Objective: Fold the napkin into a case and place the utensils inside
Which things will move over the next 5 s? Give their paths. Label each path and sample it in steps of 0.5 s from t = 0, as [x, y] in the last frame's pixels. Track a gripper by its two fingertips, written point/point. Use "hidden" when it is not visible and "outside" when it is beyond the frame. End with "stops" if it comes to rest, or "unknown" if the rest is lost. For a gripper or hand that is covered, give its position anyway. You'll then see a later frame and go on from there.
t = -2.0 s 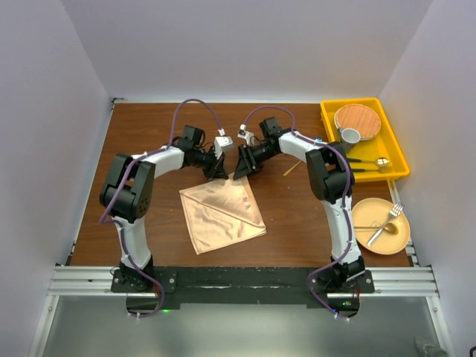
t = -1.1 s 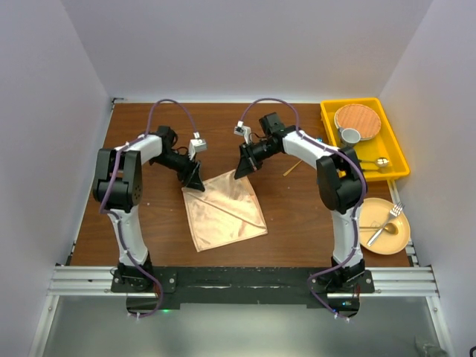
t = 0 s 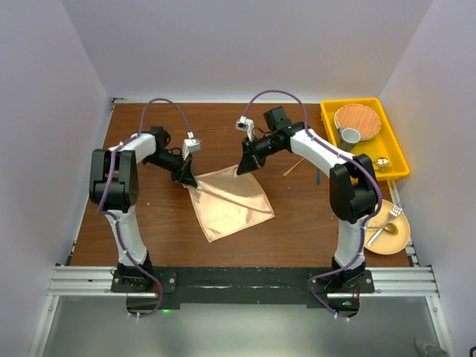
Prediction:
peach cloth napkin: [230, 202] [221, 110] [220, 161] [222, 182] [219, 199] [218, 206] [221, 205] [223, 203] [223, 204] [219, 199] [217, 198]
robot's left gripper: [198, 184]/[198, 184] [189, 104]/[189, 104] [189, 174]/[189, 174] [188, 200]/[188, 200] [178, 206]/[180, 219] [175, 206]/[176, 214] [182, 220]/[182, 222] [184, 199]/[187, 208] [219, 212]/[218, 226] [214, 218]/[215, 225] [226, 208]/[226, 221]
robot's right gripper: [238, 172]/[238, 172] [242, 99]/[242, 99] [238, 173]/[238, 173] [236, 202]/[236, 202] [234, 228]/[234, 228] [226, 218]/[218, 200] [248, 193]/[249, 187] [252, 202]/[255, 194] [267, 207]/[273, 204] [258, 189]/[259, 189] [258, 186]/[260, 186]

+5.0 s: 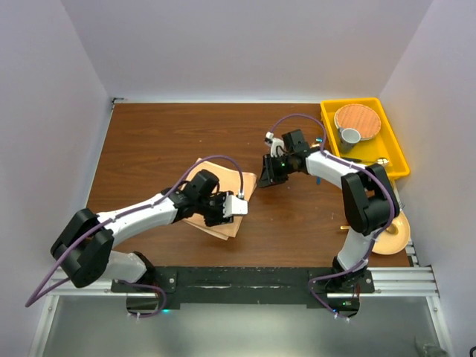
robot's left gripper: [227, 209]/[227, 222] [228, 209]/[228, 223] [227, 211]/[227, 225] [227, 211]/[227, 225] [227, 211]/[228, 225] [228, 211]/[228, 225] [230, 218]/[228, 229] [232, 227]/[229, 236] [231, 231]/[230, 233] [228, 232]/[228, 232] [225, 235]/[225, 235]
robot's right gripper: [258, 186]/[260, 186] [247, 185]/[258, 191] [243, 175]/[253, 185] [245, 181]/[256, 191] [243, 177]/[254, 188] [241, 177]/[252, 187] stops

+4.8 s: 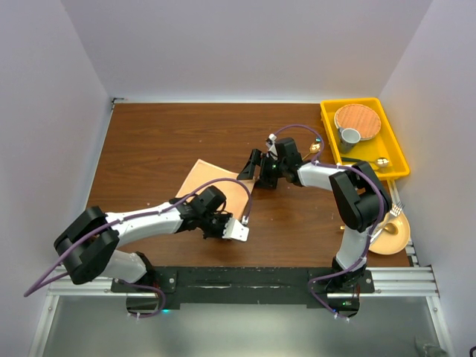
peach cloth napkin: [212, 198] [211, 199] [210, 200] [210, 199] [210, 202] [210, 206] stops
robot's left gripper: [226, 234]/[226, 234] [224, 235]/[224, 235] [223, 235]/[222, 241] [214, 205]/[215, 213] [193, 207]/[193, 209] [197, 226]/[197, 227] [202, 214]/[203, 221] [198, 213]/[200, 218] [195, 186]/[197, 192] [188, 167]/[190, 171] [194, 187]/[196, 191]
robot's right gripper: [238, 178]/[254, 185] [238, 179]/[254, 185] [238, 182]/[255, 186] [239, 172]/[246, 172] [235, 190]/[239, 191] [235, 188]/[240, 187] [225, 177]/[234, 178] [219, 183]/[227, 191] [216, 169]/[222, 173] [237, 171]/[246, 171] [238, 175]/[244, 175]

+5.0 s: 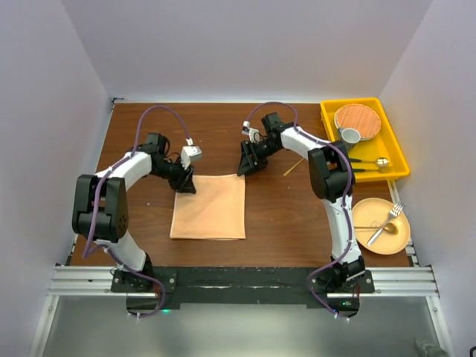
robot's left gripper: [194, 187]/[196, 191] [194, 208]/[195, 211] [193, 214]/[193, 215] [223, 195]/[223, 196] [221, 197]/[221, 198] [221, 197]/[221, 198] [233, 197]/[233, 197] [240, 197]/[240, 197] [242, 196]/[242, 196] [232, 199]/[232, 199] [224, 219]/[224, 219]
robot's right gripper: [238, 175]/[244, 175] [239, 175]/[240, 175] [234, 174]/[234, 174] [236, 174]/[237, 174] [234, 177]/[241, 173] [236, 183]/[237, 182] stops

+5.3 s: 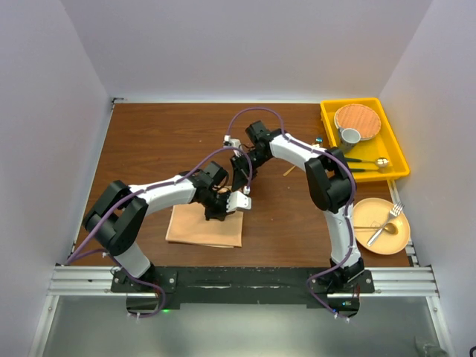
peach cloth napkin: [207, 214] [209, 216] [210, 216] [211, 214] [211, 213] [211, 213] [211, 212] [211, 214] [212, 212] [213, 210] [215, 209]
robot's left gripper: [224, 219]/[224, 219] [226, 218]/[226, 218] [210, 197]/[210, 198] [194, 181]/[198, 184] [217, 215]/[217, 216] [237, 215]/[237, 215] [238, 214]/[238, 214] [238, 214]/[238, 214] [236, 208]/[236, 209] [223, 221]/[223, 221] [225, 219]/[225, 219]
robot's right gripper: [233, 190]/[233, 190] [237, 205]/[237, 205] [239, 206]/[239, 206] [239, 202]/[239, 202] [238, 199]/[238, 199] [238, 198]/[238, 198] [236, 199]/[236, 199] [239, 206]/[239, 206] [238, 206]/[238, 206] [237, 200]/[237, 200] [241, 207]/[241, 207]

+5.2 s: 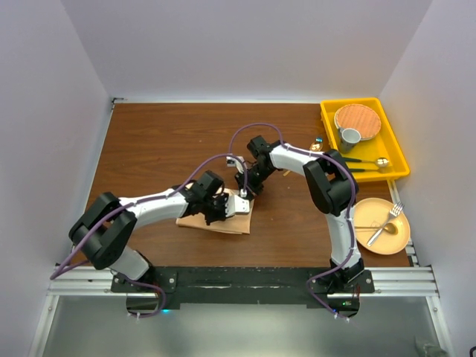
robot's left gripper: [225, 218]/[225, 219] [208, 179]/[210, 180] [205, 188]/[205, 188] [205, 191]/[205, 191] [205, 191]/[205, 191] [201, 191]/[203, 192] [225, 194]/[228, 205] [240, 203]/[240, 213] [241, 206]/[241, 207] [243, 204]/[243, 204] [245, 203]/[245, 203]
robot's right gripper: [242, 206]/[242, 206] [243, 205]/[243, 205] [243, 204]/[243, 204] [244, 202]/[245, 202] [240, 193]/[242, 191] [245, 205]/[248, 203] [243, 203]/[245, 202] [241, 201]/[243, 201] [252, 203]/[254, 202] [253, 212]/[255, 212] [252, 212]/[254, 212]

